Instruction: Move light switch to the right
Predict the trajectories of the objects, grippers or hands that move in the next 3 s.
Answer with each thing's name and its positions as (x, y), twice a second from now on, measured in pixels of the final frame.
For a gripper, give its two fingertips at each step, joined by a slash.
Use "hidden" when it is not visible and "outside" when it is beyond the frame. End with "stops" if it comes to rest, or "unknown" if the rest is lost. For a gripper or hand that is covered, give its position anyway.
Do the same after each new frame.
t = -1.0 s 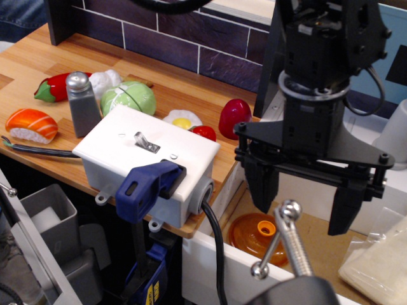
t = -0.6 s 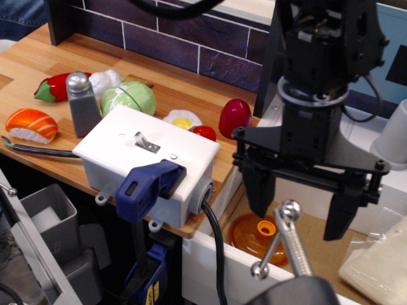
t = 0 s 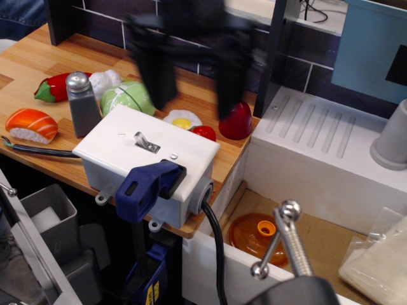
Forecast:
small gray light switch toggle: (142, 140) (142, 140) (142, 140) (142, 140) (142, 140) (142, 140) (152, 143)
black two-finger gripper: (162, 108)/(225, 119) (118, 108)/(163, 121) (113, 129)/(155, 141) (121, 141)/(164, 153) (129, 146)/(172, 159) (131, 147)/(175, 160) (142, 152)/(186, 165)

